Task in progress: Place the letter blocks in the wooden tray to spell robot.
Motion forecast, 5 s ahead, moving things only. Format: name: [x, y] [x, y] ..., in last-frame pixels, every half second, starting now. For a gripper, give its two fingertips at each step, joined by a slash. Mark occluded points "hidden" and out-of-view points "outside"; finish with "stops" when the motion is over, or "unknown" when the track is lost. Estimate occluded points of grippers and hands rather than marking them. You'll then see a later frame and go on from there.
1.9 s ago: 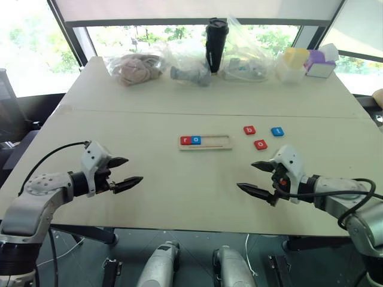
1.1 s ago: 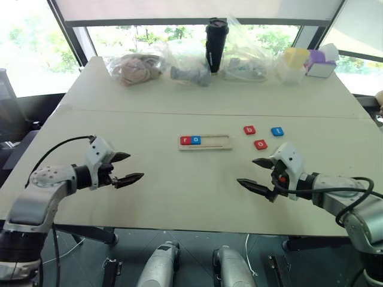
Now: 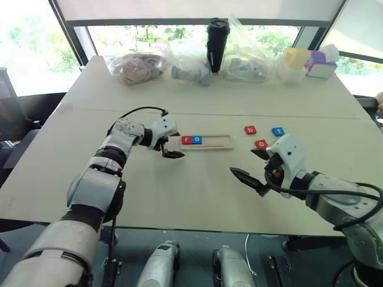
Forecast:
wooden tray: [206, 142] [207, 142] [206, 145] [206, 161] [207, 164] [207, 164] [203, 164] stops
red letter r block: [187, 140] [187, 140] [187, 144] [185, 155] [186, 159] [184, 160] [182, 160] stops
blue letter o block: [197, 140] [197, 140] [197, 143] [196, 156] [197, 159] [196, 160] [193, 160] stops
red letter b block: [250, 130] [251, 130] [250, 130] [250, 130] [250, 130] [248, 130] [244, 129] [243, 129] [251, 122] [256, 150] [250, 167]
red letter o block: [262, 144] [261, 145] [260, 145] [260, 145] [260, 145] [259, 144] [256, 143] [254, 142] [257, 143] [255, 142] [254, 142]
blue letter t block: [278, 132] [278, 132] [276, 132] [276, 132] [276, 132] [275, 131] hidden hidden hidden [271, 129] [270, 128]
left gripper: [180, 135]/[185, 155] [184, 132]/[191, 152] [185, 139]/[189, 154] [184, 150]/[184, 167] [185, 153]/[186, 171] [178, 153]/[178, 175] [168, 140]/[177, 162] [158, 134]/[172, 156] [157, 133]/[171, 154] [163, 136]/[175, 158] [166, 138]/[176, 160]
right gripper: [250, 150]/[230, 168] [261, 157]/[239, 175] [262, 158]/[240, 175] [263, 160]/[241, 176] [259, 159]/[237, 175] [259, 160]/[238, 175] [267, 120]/[244, 125] [255, 122]/[235, 127] [257, 120]/[243, 122] [261, 148]/[247, 148] [259, 164]/[239, 162]

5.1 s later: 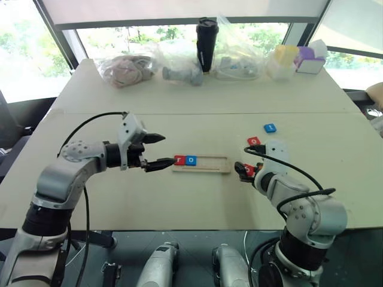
red letter b block: [248, 170] [248, 170] [250, 171] [225, 159] [206, 155] [203, 161] stops
left gripper: [166, 138]/[177, 160] [165, 149]/[171, 175] [162, 154]/[168, 180] [159, 154]/[164, 180] [157, 154]/[163, 180] [158, 155]/[165, 182] [158, 155]/[166, 181] [158, 154]/[166, 180] [160, 151]/[168, 177] stops
right gripper: [258, 166]/[236, 163] [266, 167]/[251, 185] [257, 163]/[246, 182] [231, 153]/[225, 168] [210, 149]/[207, 161] [206, 155]/[205, 167] [205, 154]/[204, 168] [221, 141]/[213, 160] [260, 121]/[237, 133] [262, 133]/[246, 146] [259, 138]/[250, 144]

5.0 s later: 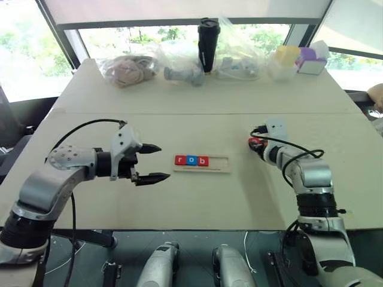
red letter o block: [254, 142] [257, 161] [250, 169] [250, 172] [251, 172] [249, 169] [222, 156] [216, 159] stops
right gripper: [259, 138]/[250, 144] [262, 158]/[251, 162] [258, 163]/[247, 174] [260, 160]/[250, 179] [255, 162]/[249, 181] [252, 164]/[247, 175] [224, 151]/[221, 162] [218, 153]/[217, 165] [216, 154]/[216, 169] [216, 139]/[215, 162] [271, 121]/[251, 130]

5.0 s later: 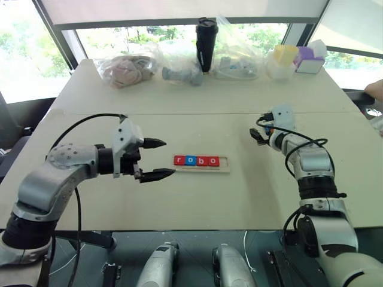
blue letter t block: [270, 129] [271, 128] [271, 128] hidden [263, 167] [265, 169] [268, 170] [258, 168] [241, 163] [229, 159] [226, 159]
left gripper: [166, 143]/[176, 170] [171, 146]/[180, 173] [171, 146]/[181, 173] [174, 145]/[182, 172] [174, 149]/[180, 176] [175, 150]/[180, 177] [171, 144]/[176, 171] [167, 146]/[173, 172] [164, 148]/[171, 174] stops
right gripper: [271, 121]/[251, 130] [276, 124]/[259, 128] [276, 126]/[264, 129] [277, 149]/[266, 150] [269, 164]/[255, 165] [274, 161]/[257, 176] [272, 160]/[260, 178] [260, 158]/[251, 175] [243, 155]/[237, 170] [229, 153]/[227, 165] [226, 151]/[225, 166]

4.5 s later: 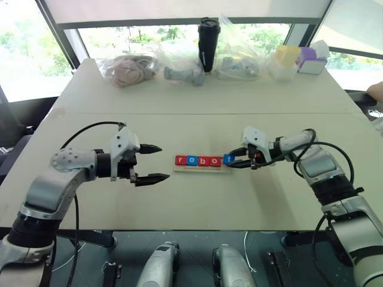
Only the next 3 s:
right gripper: [229, 153]/[227, 165] [226, 151]/[225, 166] [223, 149]/[222, 168] [226, 141]/[224, 158] [235, 136]/[228, 154] [234, 141]/[227, 158] [239, 136]/[232, 154]

